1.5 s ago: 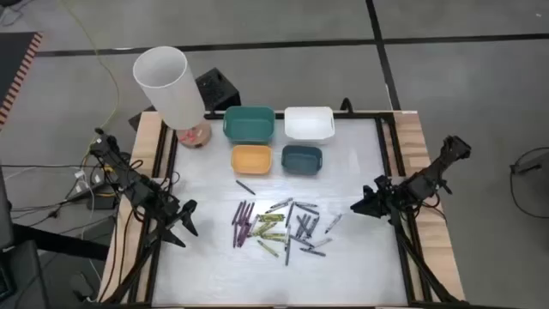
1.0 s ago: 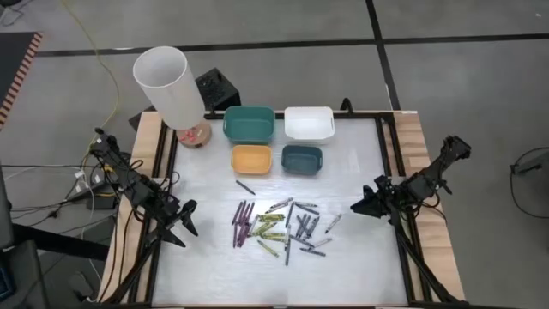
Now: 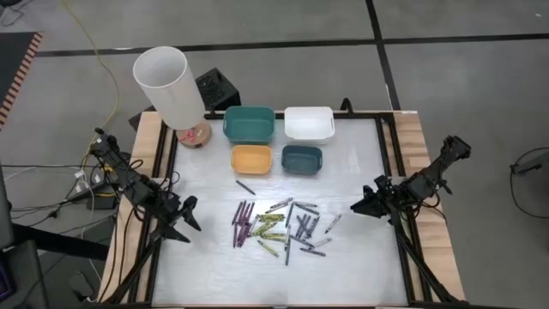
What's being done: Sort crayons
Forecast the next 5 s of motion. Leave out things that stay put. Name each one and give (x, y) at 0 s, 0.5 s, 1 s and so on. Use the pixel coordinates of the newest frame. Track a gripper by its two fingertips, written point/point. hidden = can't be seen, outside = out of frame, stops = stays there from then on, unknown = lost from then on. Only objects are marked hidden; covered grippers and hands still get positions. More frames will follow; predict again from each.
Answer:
robot's left gripper: (201, 231)/(191, 241) (209, 209)/(204, 218) (205, 176)/(206, 180) (205, 177)/(204, 175) (189, 156)/(182, 156) (189, 158)/(185, 164) (198, 171)/(197, 178) (198, 171)/(198, 179) (197, 166)/(197, 173) stops
robot's right gripper: (350, 212)/(348, 209) (350, 212)/(348, 209) (348, 208)/(347, 205) (345, 188)/(344, 186) (360, 171)/(358, 166) (344, 193)/(344, 186) (343, 228)/(341, 220) (335, 236)/(331, 224) (346, 228)/(342, 219) (349, 228)/(344, 220) (339, 230)/(334, 223)

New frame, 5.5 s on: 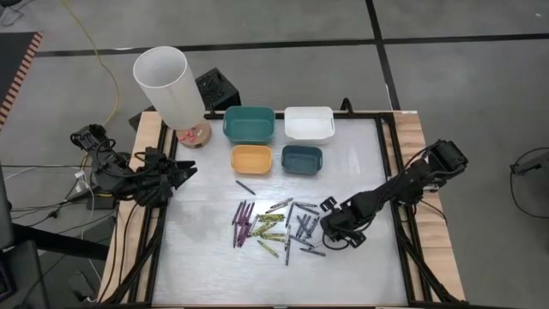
robot's right gripper: (335, 230)/(331, 224) (333, 226)/(332, 226) (324, 225)/(324, 225) (301, 180)/(301, 180) (301, 163)/(301, 163) (303, 163)/(303, 163) (304, 166)/(304, 165) (304, 167)/(304, 165) (299, 166)/(299, 163) (291, 181)/(291, 178) (280, 186)/(280, 183)

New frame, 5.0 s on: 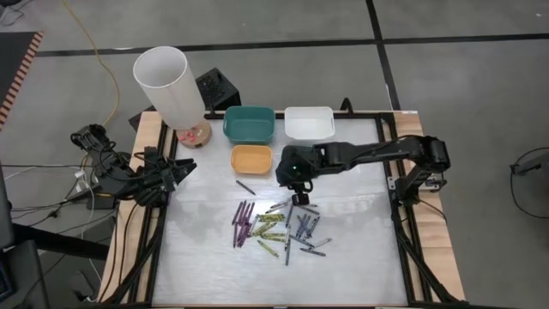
robot's right gripper: (280, 186)/(280, 183) (277, 192)/(276, 189) (279, 201)/(278, 197) (281, 203)/(278, 197) (283, 204)/(280, 197) (284, 203)/(282, 196) (286, 205)/(284, 200) (285, 203)/(285, 203) (281, 196)/(281, 196) (289, 166)/(289, 165) (305, 155)/(305, 155)

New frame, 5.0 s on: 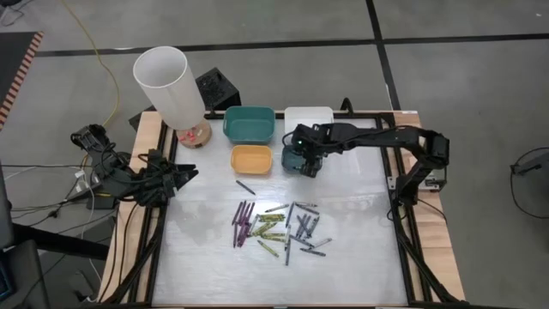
robot's right gripper: (305, 155)/(305, 155) (305, 164)/(305, 164) (301, 165)/(302, 163) (300, 165)/(300, 162) (308, 191)/(309, 188) (313, 209)/(314, 207) (311, 200)/(311, 198) (308, 203)/(309, 196) (309, 207)/(310, 199) stops

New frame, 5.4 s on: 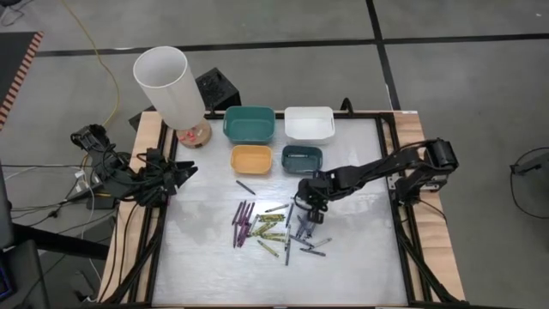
gray crayon: (302, 199) hidden hidden hidden (303, 161) (303, 161) (303, 161) hidden (303, 161) stops
robot's right gripper: (307, 201)/(307, 201) (302, 177)/(302, 177) (306, 158)/(306, 158) (306, 161)/(306, 161) (307, 165)/(307, 163) (306, 165)/(307, 164) (295, 163)/(295, 160) (280, 184)/(280, 182) (277, 201)/(276, 199) (279, 210)/(278, 204) (281, 210)/(279, 202)

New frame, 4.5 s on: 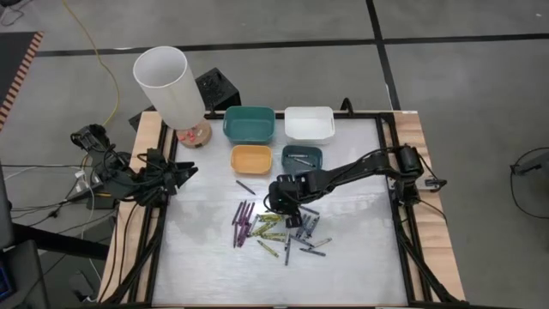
robot's right gripper: (279, 210)/(278, 204) (281, 210)/(279, 202) (283, 209)/(282, 203) (284, 207)/(283, 205) (283, 206)/(283, 206) (283, 195)/(283, 195) (290, 172)/(290, 172) (305, 161)/(305, 161) (309, 154)/(309, 153) (306, 153)/(306, 153) (308, 160)/(308, 159)

